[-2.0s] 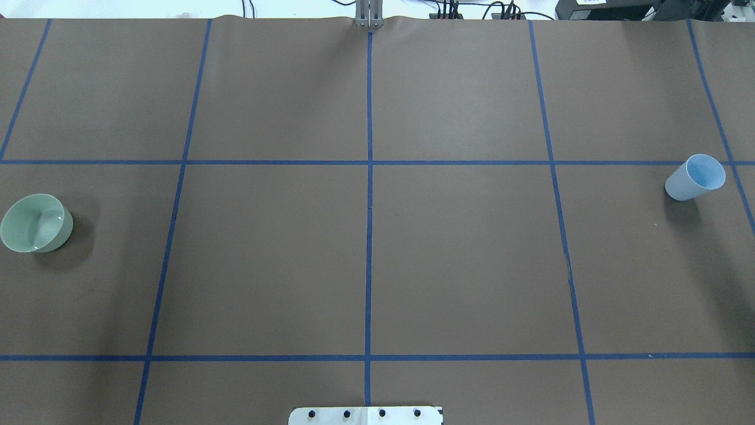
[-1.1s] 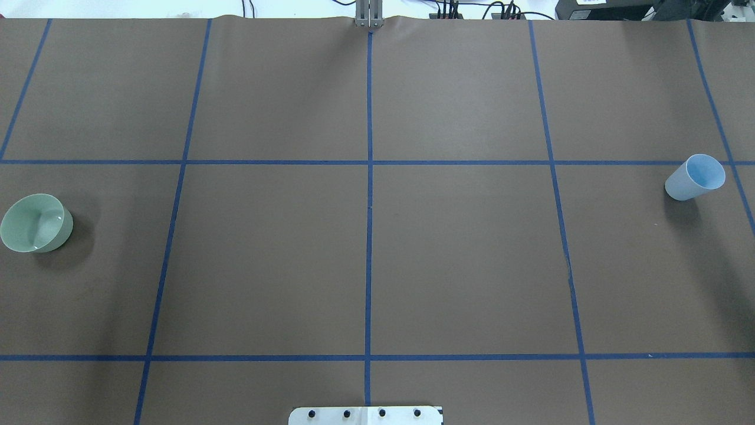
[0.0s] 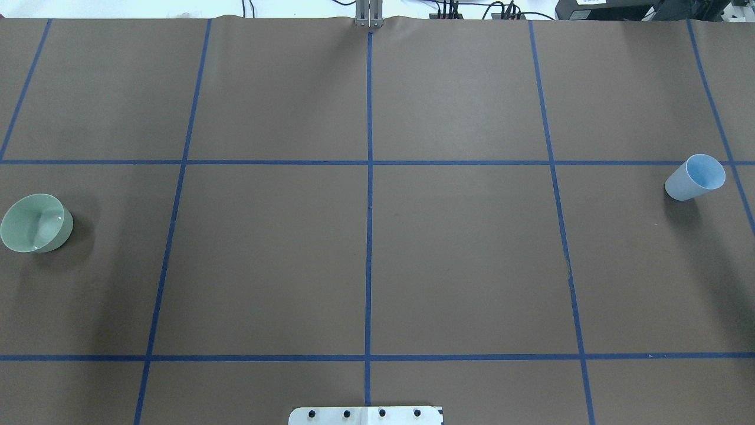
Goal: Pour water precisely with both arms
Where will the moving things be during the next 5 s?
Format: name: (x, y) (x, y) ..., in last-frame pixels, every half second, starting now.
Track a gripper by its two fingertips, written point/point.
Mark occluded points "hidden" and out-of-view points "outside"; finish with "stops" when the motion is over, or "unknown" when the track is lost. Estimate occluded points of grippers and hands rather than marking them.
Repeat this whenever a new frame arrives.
pale green bowl: (37, 223) (37, 223) (37, 223) (37, 223) (41, 227) (34, 194) (72, 127) (216, 121) (317, 153) (361, 175) (370, 179)
robot's left gripper: outside outside outside/(24, 222) outside/(31, 234) (14, 237)/(24, 236) (10, 205)/(11, 205) (42, 139)/(43, 139) (181, 136)/(183, 135) (300, 170)/(302, 170) (341, 191)/(342, 191) (344, 193)/(355, 188)

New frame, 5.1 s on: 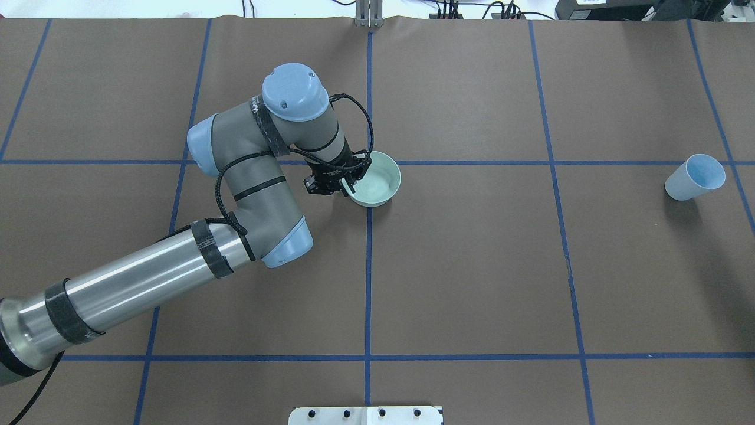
robot's left gripper: (342, 192)/(357, 185) (328, 180)/(366, 160) (326, 170)/(365, 150) (319, 161)/(359, 139) (311, 163)/(351, 142) (308, 167)/(347, 146) stops
robot's right gripper: outside outside outside (754, 191)/outside (715, 202)/outside (698, 207)/(747, 207) (690, 202)/(739, 202) (681, 198)/(728, 197) (670, 195)/(715, 194) (662, 194)/(707, 191) (669, 188)/(715, 184)

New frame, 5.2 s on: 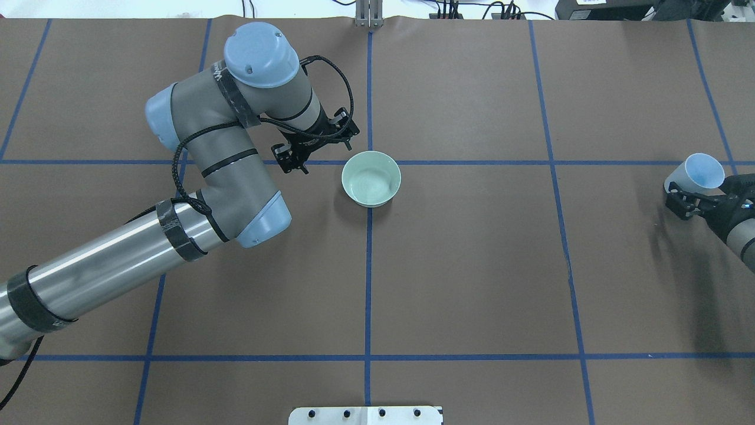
light blue cup: (695, 177) (694, 175) (694, 173) (694, 164) (687, 144) (650, 109) (566, 77) (484, 102) (435, 136) (414, 161) (416, 172)
robot's left gripper: (307, 169)/(346, 148) (307, 169)/(346, 148) (307, 169)/(346, 148) (307, 169)/(347, 148) (307, 164)/(346, 142) (298, 144)/(338, 121) (235, 134)/(280, 120) (172, 135)/(219, 128) (152, 137)/(199, 131) (147, 139)/(194, 134) (143, 142)/(190, 137)
robot's right gripper: (672, 185)/(718, 181) (668, 177)/(714, 173) (669, 172)/(715, 168) (668, 168)/(708, 165) (670, 147)/(704, 142) (627, 110)/(658, 100) (542, 86)/(567, 67) (463, 119)/(486, 94) (424, 155)/(445, 126) (410, 189)/(426, 157) (412, 192)/(423, 159)

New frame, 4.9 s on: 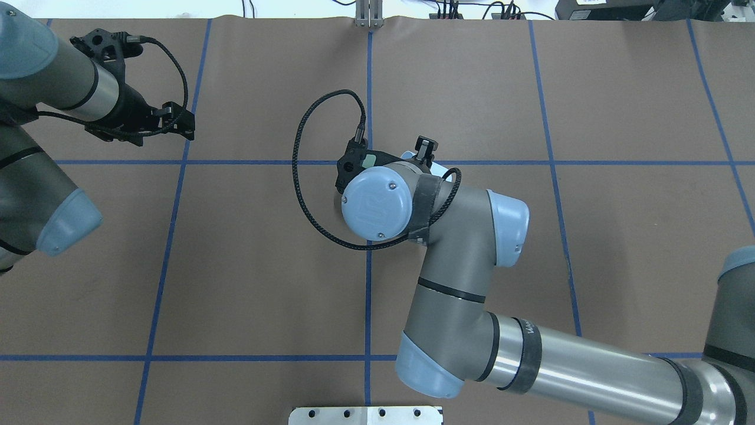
light blue cup: (416, 172) (413, 172) (413, 169) (408, 167) (402, 165) (395, 162) (387, 155) (404, 127) (457, 114) (604, 115) (641, 139)
robot's right gripper: (414, 193)/(426, 159) (408, 189)/(417, 156) (410, 182)/(417, 149) (405, 178)/(407, 146) (403, 177)/(405, 145) (390, 179)/(395, 147) (378, 171)/(394, 143) (396, 142)/(427, 120) (475, 119)/(515, 109) (590, 116)/(633, 116) (617, 139)/(656, 146)

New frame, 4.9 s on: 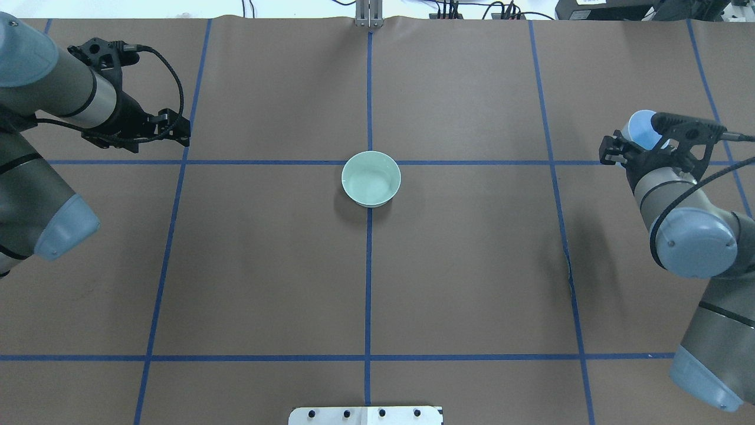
light blue cup: (641, 135) (642, 159) (631, 173) (612, 186) (611, 189) (609, 191) (606, 194) stops
robot's left gripper: (139, 148)/(186, 143) (140, 149)/(186, 143) (140, 150)/(187, 144) (140, 150)/(186, 144) (140, 150)/(186, 144) (139, 150)/(186, 144) (139, 150)/(186, 144) (139, 150)/(186, 144) (140, 150)/(186, 144) (158, 148)/(204, 140) (234, 143)/(279, 129)
robot's right gripper: (616, 134)/(656, 141) (619, 160)/(657, 165) (601, 175)/(638, 179) (588, 184)/(624, 188) (588, 188)/(622, 192) (588, 191)/(622, 194) (583, 190)/(622, 194) (580, 188)/(626, 192) (590, 183)/(640, 186) (613, 152)/(667, 147) (649, 106)/(704, 92)

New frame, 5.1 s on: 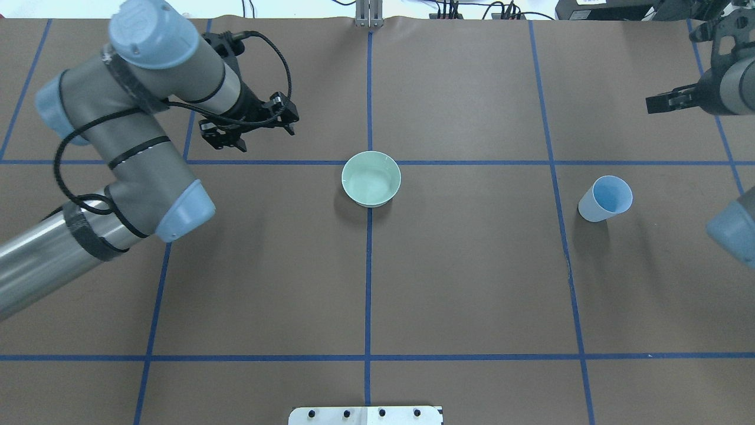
pale green bowl: (372, 179) (372, 179) (372, 179) (372, 177) (371, 172) (327, 151) (211, 178) (129, 214) (107, 222) (111, 222) (114, 222)
robot's left gripper: (245, 147)/(289, 132) (310, 177)/(351, 161) (331, 190)/(370, 176) (337, 191)/(362, 182) (346, 179)/(347, 179) (303, 156)/(304, 156) (184, 184)/(185, 184) (108, 217)/(109, 217) (78, 230)/(79, 230) (88, 223)/(96, 222) (67, 217)/(106, 212)
robot's right gripper: (654, 103)/(708, 89) (690, 109)/(739, 99) (703, 121)/(749, 115) (706, 123)/(752, 117) (705, 124)/(751, 118) (705, 123)/(750, 119) (709, 124)/(753, 121) stops

